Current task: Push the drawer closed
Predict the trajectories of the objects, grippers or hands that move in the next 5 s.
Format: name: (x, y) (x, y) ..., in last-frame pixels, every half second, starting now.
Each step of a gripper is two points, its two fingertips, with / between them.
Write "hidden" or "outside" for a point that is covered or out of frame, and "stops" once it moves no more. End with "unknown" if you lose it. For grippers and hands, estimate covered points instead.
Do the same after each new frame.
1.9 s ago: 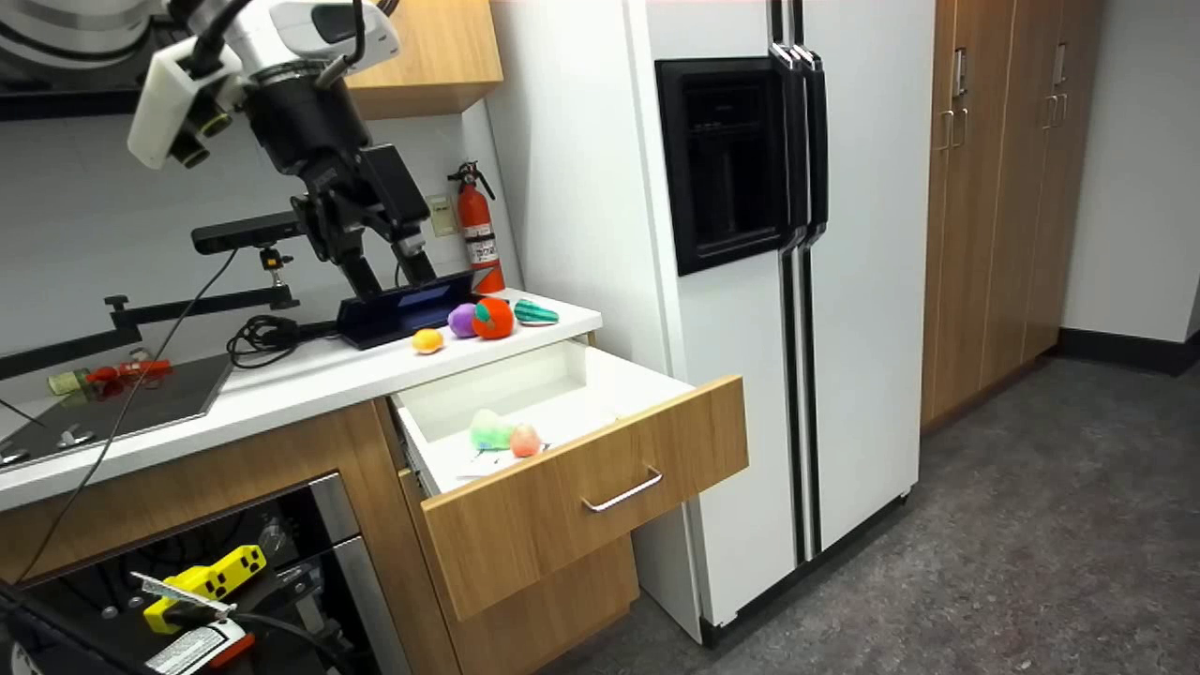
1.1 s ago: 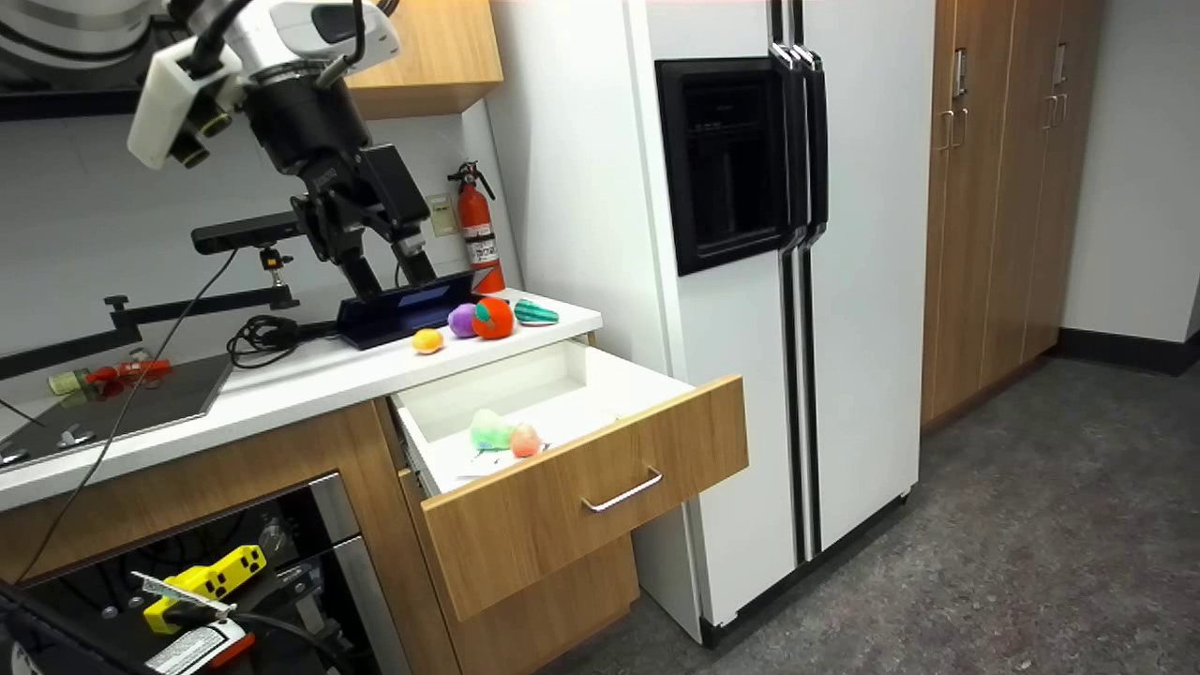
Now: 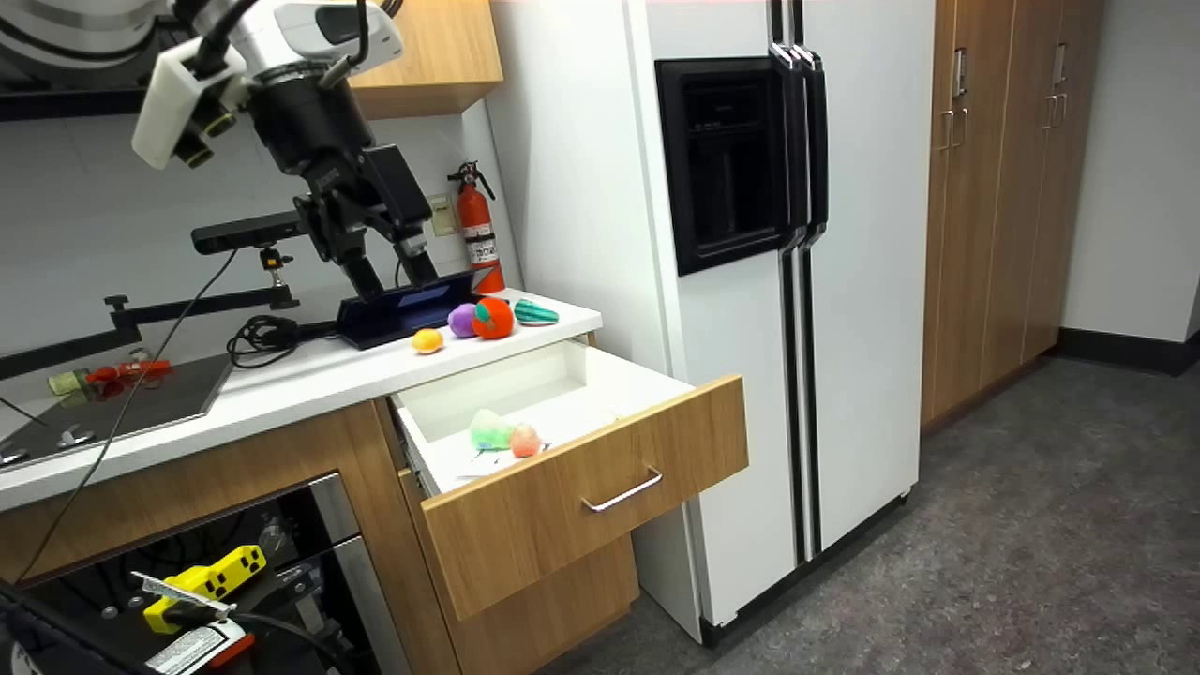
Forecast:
gripper: (425, 281)/(377, 296) (419, 286)/(373, 300) (425, 291)/(379, 304) (484, 318)/(432, 329) (489, 326)/(437, 336) (522, 337)/(470, 343) (620, 389)/(564, 387) (691, 404)/(630, 405) (691, 407)/(630, 406) (698, 450)/(639, 439) (715, 460)/(672, 448)

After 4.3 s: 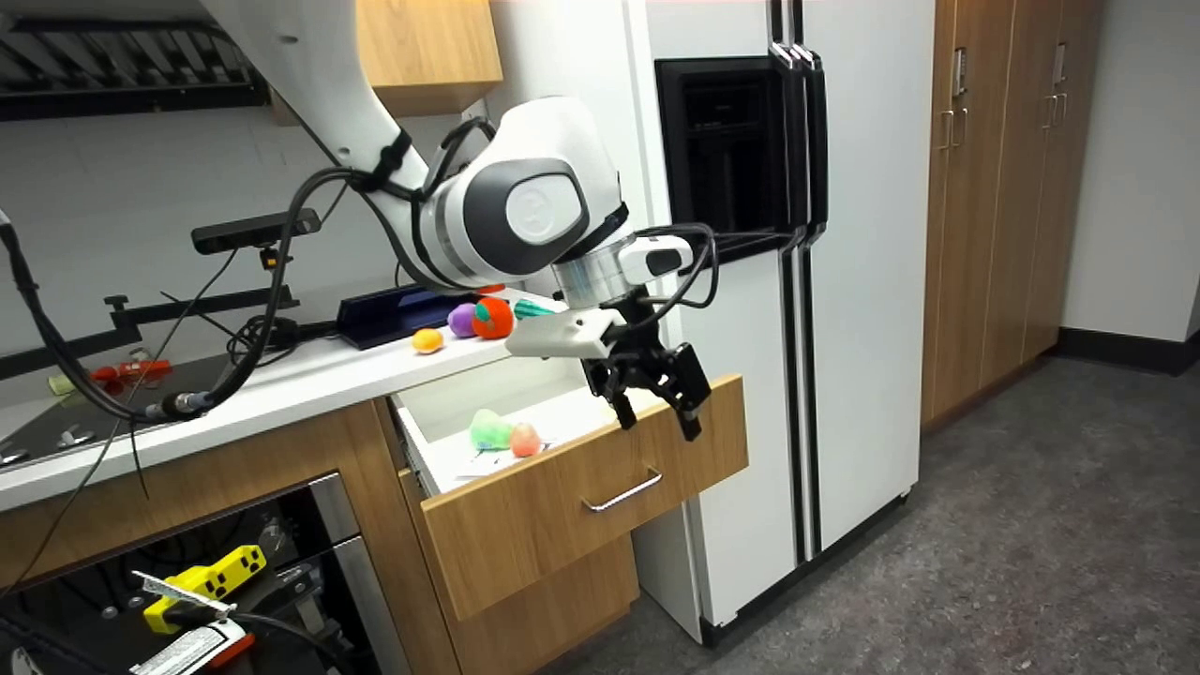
wooden drawer with metal handle: (568, 459) (568, 459) (568, 459) (557, 453) (535, 437) (516, 418) (503, 407) (495, 401) stops
light green plush toy: (491, 431) (491, 431) (491, 431) (484, 424) (469, 411) (453, 395) hidden hidden hidden hidden hidden
peach-colored toy fruit: (525, 441) (525, 441) (525, 441) (515, 432) (498, 417) (480, 400) hidden hidden hidden hidden hidden
gripper: (690, 435)/(631, 426) (714, 464)/(659, 450) (707, 449)/(685, 443) (666, 428)/(665, 427) (627, 409)/(626, 409) (585, 395)/(584, 395) (560, 382)/(560, 382) (552, 376)/(551, 376) (553, 373)/(552, 372) (573, 369)/(573, 369) (584, 347)/(583, 347)

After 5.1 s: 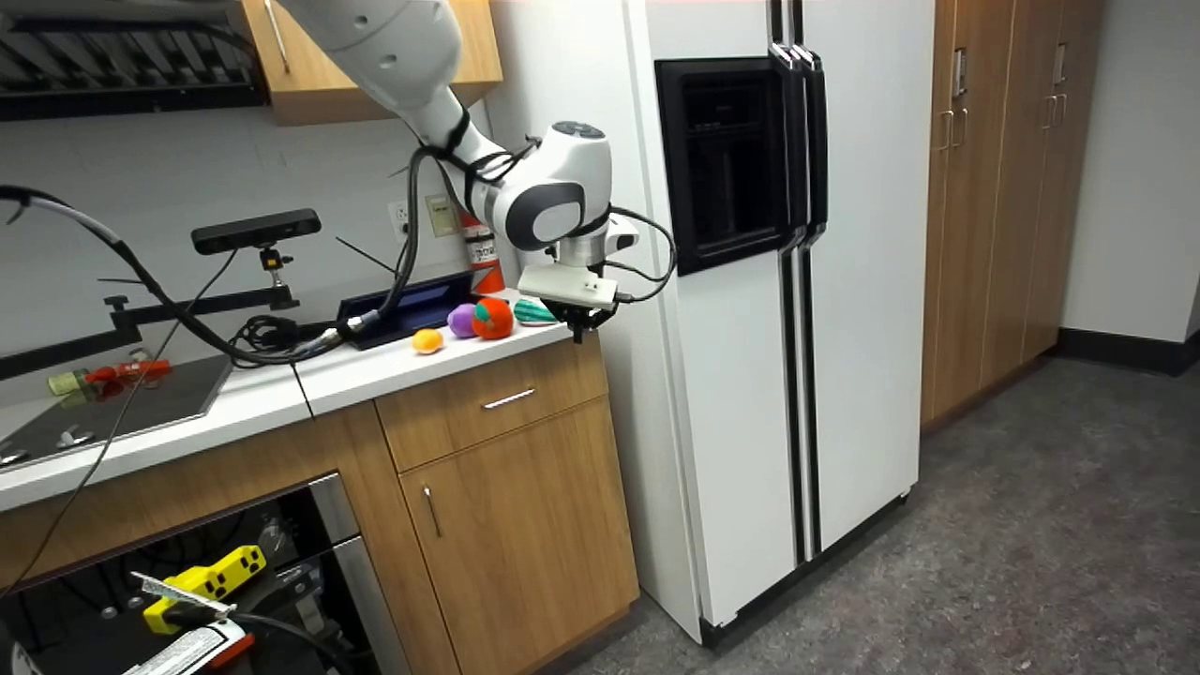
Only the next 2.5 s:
gripper: (581, 342)/(581, 341) (552, 285)/(551, 285) (530, 258)/(525, 258) (534, 254)/(496, 252) (539, 246)/(482, 242) (537, 246)/(480, 241)

